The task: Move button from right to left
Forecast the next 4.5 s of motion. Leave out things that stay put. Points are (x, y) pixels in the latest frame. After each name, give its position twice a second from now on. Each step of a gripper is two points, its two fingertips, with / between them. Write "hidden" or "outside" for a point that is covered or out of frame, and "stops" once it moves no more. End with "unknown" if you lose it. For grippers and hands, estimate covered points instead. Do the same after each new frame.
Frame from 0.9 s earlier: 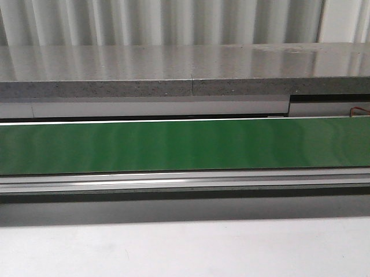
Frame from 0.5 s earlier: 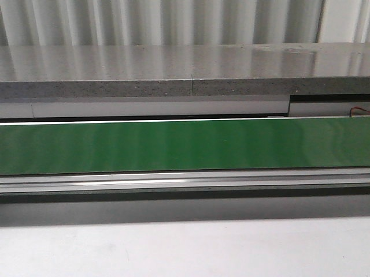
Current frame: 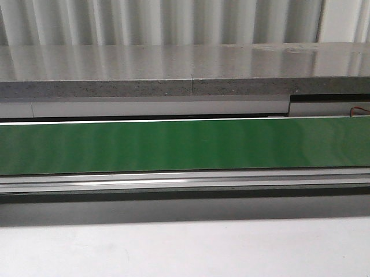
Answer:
robot's right gripper: outside outside outside outside outside outside outside outside outside (361, 103)/outside

